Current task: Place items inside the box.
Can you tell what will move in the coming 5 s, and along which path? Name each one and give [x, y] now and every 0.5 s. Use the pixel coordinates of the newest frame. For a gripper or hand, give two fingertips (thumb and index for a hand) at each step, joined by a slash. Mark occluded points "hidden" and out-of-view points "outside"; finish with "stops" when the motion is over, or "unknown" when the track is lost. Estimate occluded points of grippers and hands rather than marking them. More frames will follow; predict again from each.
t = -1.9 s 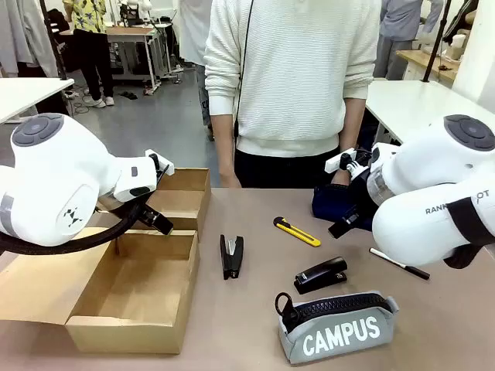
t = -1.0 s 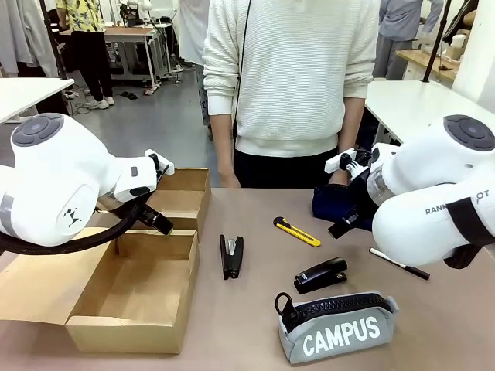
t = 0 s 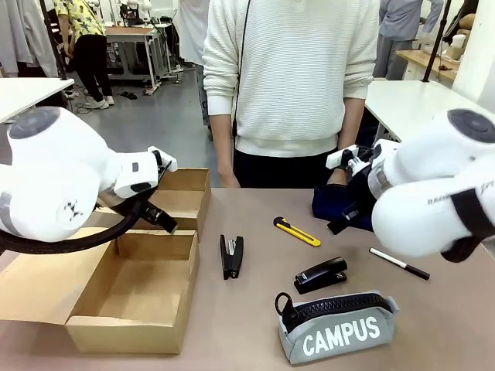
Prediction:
gray CAMPUS pencil case: [337, 327] [337, 327] [337, 327] [337, 327] [337, 327] [337, 327] [339, 324] [340, 282] [292, 166] [210, 163] [159, 175]
human hand on the left: [238, 191]/[230, 202] [238, 191]/[230, 202] [238, 191]/[230, 202] [237, 191]/[230, 202] [233, 190]/[226, 201] [228, 189]/[222, 199] [226, 188]/[219, 198] [234, 176]/[228, 189] [252, 131]/[244, 149] [201, 145]/[185, 144] [168, 167]/[148, 156]
human hand on the right: [326, 191]/[333, 202] [326, 191]/[333, 202] [326, 191]/[333, 202] [326, 191]/[333, 202] [326, 230]/[336, 248] [326, 269]/[339, 294] [329, 296]/[346, 324] [339, 253]/[351, 271] [317, 149]/[313, 164] [310, 158]/[310, 170] [320, 177]/[324, 189]
robot's left gripper: [173, 230]/[148, 213] [107, 170]/[94, 181] outside outside outside stops
robot's right gripper: [355, 213]/[329, 229] [432, 167]/[405, 148] outside outside outside outside/[474, 197] outside outside outside outside/[493, 242] [415, 198]/[412, 217]

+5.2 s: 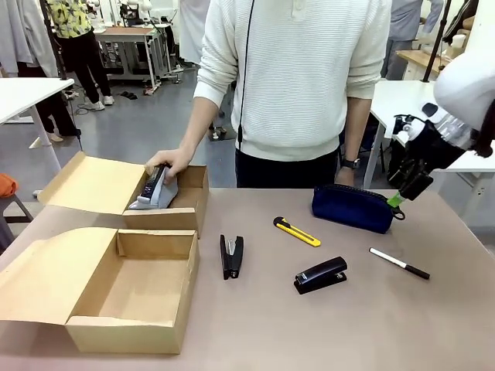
navy blue pencil case: [354, 208] [354, 208] [354, 208] [354, 208] [354, 208] [356, 208] [364, 199] [408, 195] [432, 190] [429, 180] [437, 169]
black and silver stapler: [231, 256] [231, 256] [231, 256] [231, 256] [231, 256] [231, 256] [231, 256] [231, 256] [232, 251] [233, 242] [224, 223]
human hand on the left: [166, 181]/[147, 170] [168, 186]/[149, 189] [172, 196]/[151, 207] [182, 196]/[155, 203] [207, 191]/[194, 202] [211, 189]/[203, 200] [212, 188]/[204, 199] [240, 171]/[237, 184] [255, 177]/[252, 194] [251, 204]/[243, 227] [238, 216]/[227, 240]
human hand on the right: [334, 192]/[340, 203] [325, 190]/[332, 202] [326, 190]/[332, 202] [321, 190]/[327, 202] [314, 188]/[321, 201] [313, 189]/[320, 202] [315, 191]/[322, 202] [321, 191]/[328, 202] [326, 190]/[332, 202] stops
robot's right gripper: [394, 186]/[391, 204] [383, 178]/[379, 199] [359, 181]/[355, 200] [356, 202]/[355, 214] [357, 207]/[356, 213] [357, 205]/[357, 208] [362, 201]/[362, 202] [405, 194]/[404, 196] [436, 196]/[435, 198] [389, 205]/[387, 206] [470, 164]/[467, 163]

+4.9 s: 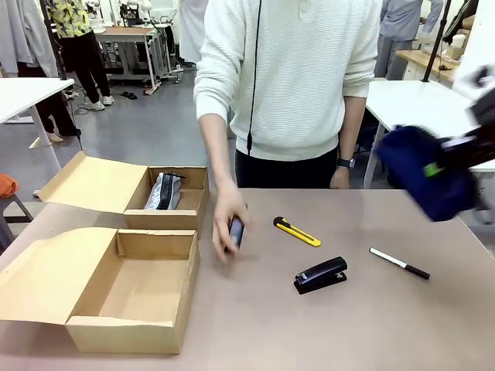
navy blue pencil case: [427, 172] [476, 155] [328, 200] [275, 210] [222, 220] [158, 242] [128, 264] [135, 260] [149, 281] stops
black and silver stapler: [234, 235] [186, 176] [186, 197] hidden hidden hidden hidden hidden hidden hidden hidden
human hand on the left: [248, 226]/[236, 254] [196, 175]/[189, 186] [195, 196]/[189, 206] [211, 185]/[206, 196] [228, 174]/[223, 185] outside outside outside outside [268, 170]/[266, 185] [313, 229]/[307, 237]
robot's right gripper: [437, 171]/[434, 171] [487, 156]/[484, 155] [332, 197]/[329, 197] [248, 231]/[245, 233] [239, 224]/[236, 225] [152, 235]/[148, 236] [129, 256]/[125, 256] [136, 253]/[132, 253] [152, 273]/[148, 274] [152, 277]/[148, 278] [167, 269]/[126, 277]

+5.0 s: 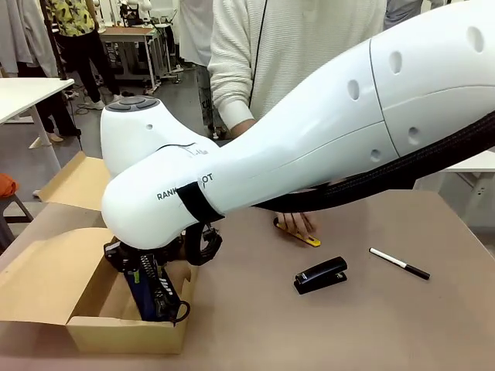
yellow utility knife: [297, 232] [293, 230] hidden hidden hidden hidden hidden [196, 206] stops
human hand on the left: [313, 229]/[307, 237] [309, 230]/[310, 248] [246, 201]/[236, 216] outside outside outside outside [201, 189]/[193, 199] [207, 189]/[199, 199] [212, 188]/[205, 199] [218, 188]/[210, 199]
robot's right gripper: [167, 269]/[126, 277] [166, 269]/[126, 276] [169, 266]/[123, 274] [169, 265]/[123, 273] [169, 264]/[123, 272] [174, 251]/[127, 257] [247, 234]/[201, 232] [248, 226]/[203, 220] [350, 202]/[319, 171] [457, 175]/[474, 131] [454, 237]/[455, 206]

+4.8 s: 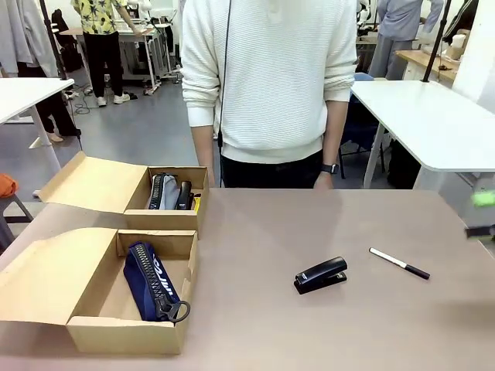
white pen with black cap: [400, 264] [400, 264] [400, 264] [395, 260] [350, 225] [268, 179] [201, 179] [190, 202] [191, 208] stops
human hand on the left: [216, 188]/[208, 199] [221, 188]/[214, 199] [227, 188]/[219, 199] [230, 188]/[223, 199] [244, 178]/[239, 188] [244, 165]/[244, 176] [195, 172]/[204, 184] [209, 173]/[204, 184] [218, 183]/[210, 196] [208, 187]/[201, 199] [209, 188]/[201, 199]
human hand on the right: [314, 191]/[321, 203] [349, 222]/[362, 228] [384, 253]/[403, 252] [401, 269]/[419, 266] [356, 231]/[365, 234] [301, 182]/[306, 189] [306, 186]/[313, 193] [321, 190]/[328, 201] [316, 191]/[323, 203] [312, 190]/[319, 203] [308, 188]/[315, 201]
robot's right gripper: [462, 233]/[467, 201] [468, 229]/[478, 193] [468, 228]/[478, 193] [459, 234]/[465, 200] outside outside [384, 283]/[369, 278] [379, 285]/[366, 291] [326, 233]/[321, 260] [325, 244]/[325, 272] [321, 270]/[330, 298]

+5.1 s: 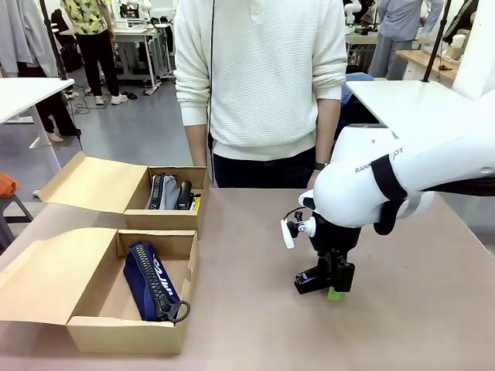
black stapler: [321, 275] [322, 278] [324, 282] [329, 279] [336, 270] [341, 264] [286, 258] [324, 256] [332, 256] [274, 243] [196, 239]
cardboard box with hinged lid: [141, 193] [141, 193] [141, 193] [144, 192] [152, 189] [162, 189] [166, 197] stops
human hand on the left: [210, 188]/[202, 199] [215, 187]/[207, 199] [197, 182]/[188, 192] [155, 158]/[140, 167] [148, 124]/[131, 141] [158, 108]/[141, 128] [199, 156]/[186, 158] [207, 162]/[198, 170] [217, 178]/[210, 189] [214, 186]/[207, 197] outside
human hand on the right: [308, 188]/[314, 201] [295, 186]/[301, 194] [237, 169]/[235, 181] [142, 167]/[129, 187] [126, 143]/[106, 175] [135, 139]/[108, 167] [184, 183]/[180, 200] [193, 201]/[200, 213] [251, 181]/[258, 189] outside outside
robot's right gripper: [319, 271]/[329, 298] [325, 283]/[326, 285] [324, 279]/[328, 289] [325, 276]/[327, 285] [333, 261]/[324, 269] [346, 260]/[335, 268] [286, 252]/[273, 258] [332, 254]/[316, 256] [349, 262]/[332, 264] [266, 241]/[250, 244] [195, 238]/[181, 244]

